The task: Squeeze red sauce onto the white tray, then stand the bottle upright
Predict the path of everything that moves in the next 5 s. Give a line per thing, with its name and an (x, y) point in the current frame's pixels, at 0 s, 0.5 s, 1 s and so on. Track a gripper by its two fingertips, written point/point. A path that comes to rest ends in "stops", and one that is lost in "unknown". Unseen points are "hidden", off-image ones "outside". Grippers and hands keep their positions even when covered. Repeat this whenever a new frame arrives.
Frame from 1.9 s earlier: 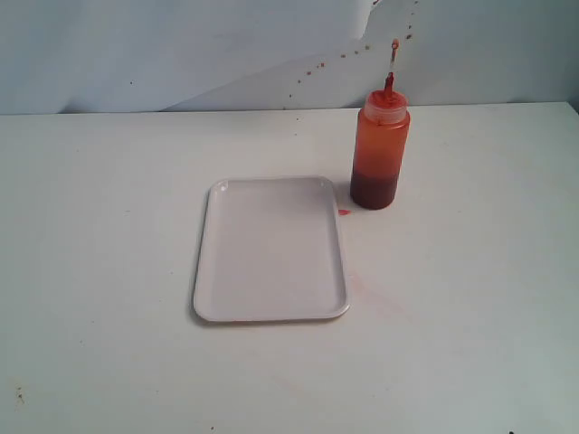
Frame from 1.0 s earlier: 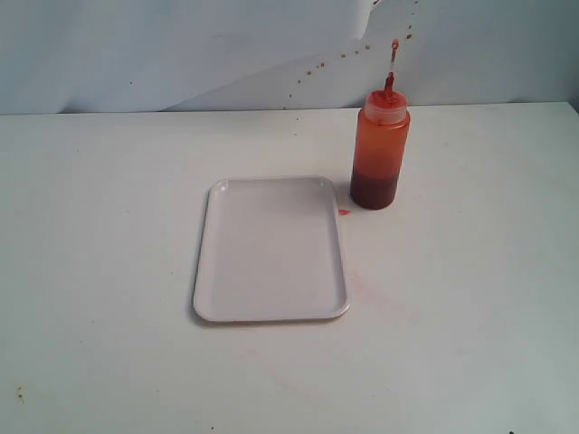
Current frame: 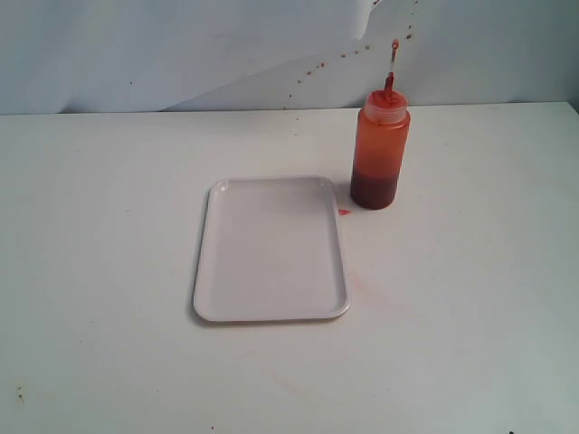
robot's left gripper: outside outside outside outside outside (200, 132)/(200, 132) (230, 170)/(230, 170) (251, 159)/(282, 199) (254, 149)/(287, 198) (303, 117)/(343, 161) (336, 155)/(377, 184)

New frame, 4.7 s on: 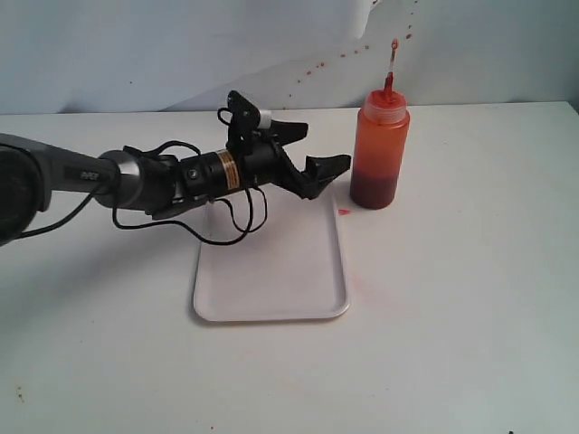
red sauce squeeze bottle: (380, 150) (380, 150) (380, 150) (380, 150) (383, 149) (373, 140) (264, 104) (162, 73) (123, 77) (122, 90) (123, 101)
robot's left gripper: (309, 131)/(350, 160) (349, 163)/(391, 194) (355, 162)/(405, 190) (356, 171)/(406, 198) (365, 174)/(400, 196) (355, 167)/(390, 191) (256, 134)/(292, 164) (141, 108)/(190, 145) (96, 110)/(148, 156) (78, 113)/(128, 162) (78, 106)/(119, 166)

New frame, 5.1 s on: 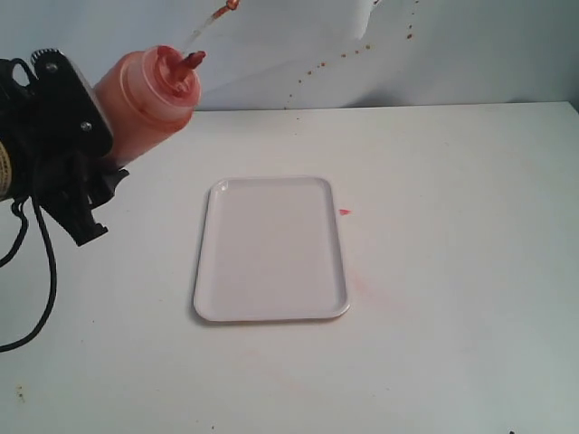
red sauce squeeze bottle: (129, 110) (132, 112) (139, 114) (158, 121) (184, 146) (193, 157) (198, 160) (203, 163) (204, 163) (205, 161) (204, 157)
robot's left gripper: (85, 113)/(121, 173) (86, 113)/(118, 175) (64, 78)/(97, 140) (83, 81)/(85, 138) (155, 81)/(124, 126) (159, 89)/(123, 135) (178, 96)/(140, 141) (177, 95)/(138, 140) stops
robot's right gripper: outside outside outside outside (430, 94)/(430, 94) (356, 91)/(356, 91) (311, 88)/(311, 88) (234, 176)/(266, 117) (195, 189)/(230, 119) (177, 173)/(210, 124) (178, 172)/(206, 130)

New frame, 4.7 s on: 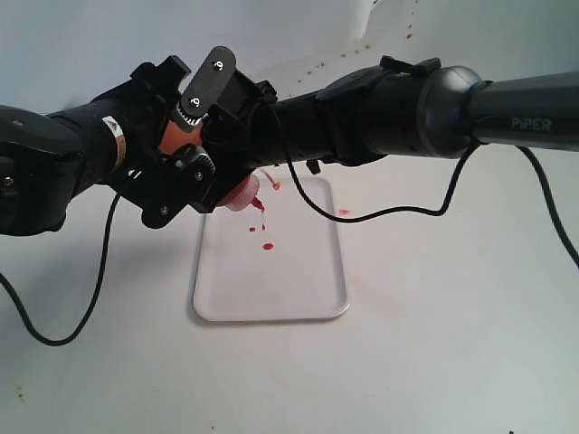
red sauce squeeze bottle: (205, 160) (204, 155) (202, 150) (201, 146) stops
robot's left gripper: (174, 93)/(134, 138) (174, 93)/(134, 138) (174, 93)/(134, 138) (167, 77)/(128, 124) stops
robot's right gripper: (178, 172)/(206, 130) (178, 172)/(206, 130) (171, 173)/(212, 106) (176, 184)/(214, 116) (185, 192)/(223, 127) (192, 178)/(219, 136) (192, 178)/(218, 136) (189, 183)/(230, 120) (184, 184)/(225, 118) (206, 202)/(243, 136) (206, 196)/(243, 130)

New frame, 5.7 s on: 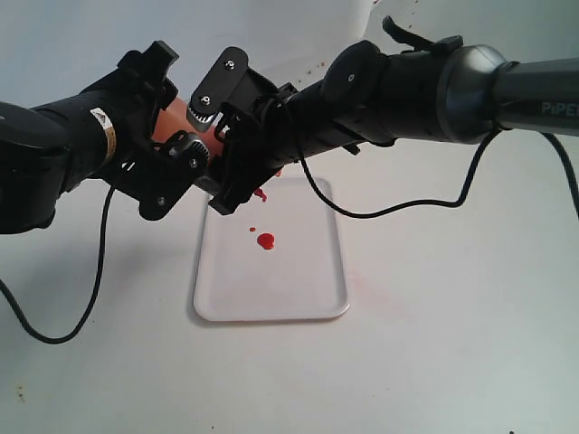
red sauce squeeze bottle: (203, 146) (194, 147) (186, 148) (177, 149) (155, 154) (132, 159) (142, 153) (149, 156) (159, 163) (166, 168) (166, 168)
robot's left gripper: (164, 80)/(128, 129) (164, 82)/(128, 130) (145, 84)/(113, 137) (104, 115)/(111, 181) (98, 159)/(126, 223) (96, 124)/(132, 196) (107, 110)/(146, 189) (116, 110)/(154, 192) (135, 119)/(169, 203) (139, 122)/(172, 206) (139, 122)/(172, 206)
robot's right gripper: (208, 182)/(234, 142) (200, 201)/(237, 144) (221, 174)/(253, 96) (365, 87)/(437, 36) (340, 125)/(414, 90) (300, 282)/(338, 198) (288, 304)/(315, 225) (282, 330)/(305, 282) (274, 290)/(298, 245) (244, 297)/(272, 265) (222, 205)/(253, 226)

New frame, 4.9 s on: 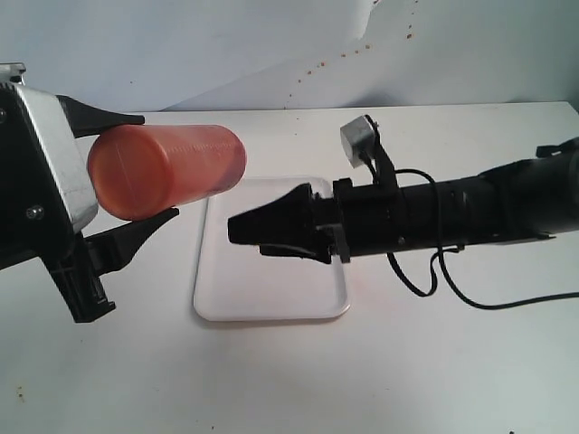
red sauce squeeze bottle: (166, 168) (166, 168) (164, 163) (164, 156) (161, 157) (153, 157) (146, 158) (146, 165) (156, 157) (189, 124) (234, 90)
robot's left gripper: (139, 122)/(172, 206) (140, 121)/(171, 206) (140, 121)/(171, 206) (139, 108)/(171, 194) (141, 109)/(173, 196) (146, 111)/(177, 198) (141, 109)/(174, 196) (145, 111)/(178, 198) (168, 105)/(203, 195) (199, 55)/(245, 143) (229, 18)/(282, 98)
robot's right gripper: (228, 232)/(259, 245) (214, 154)/(245, 204) (256, 146)/(284, 114) (231, 209)/(252, 111) (230, 216)/(241, 122) (174, 201)/(197, 103) (195, 165)/(197, 157) (275, 65)/(276, 65) (391, 69)/(391, 69) (391, 104)/(391, 103) (332, 142)/(362, 95)

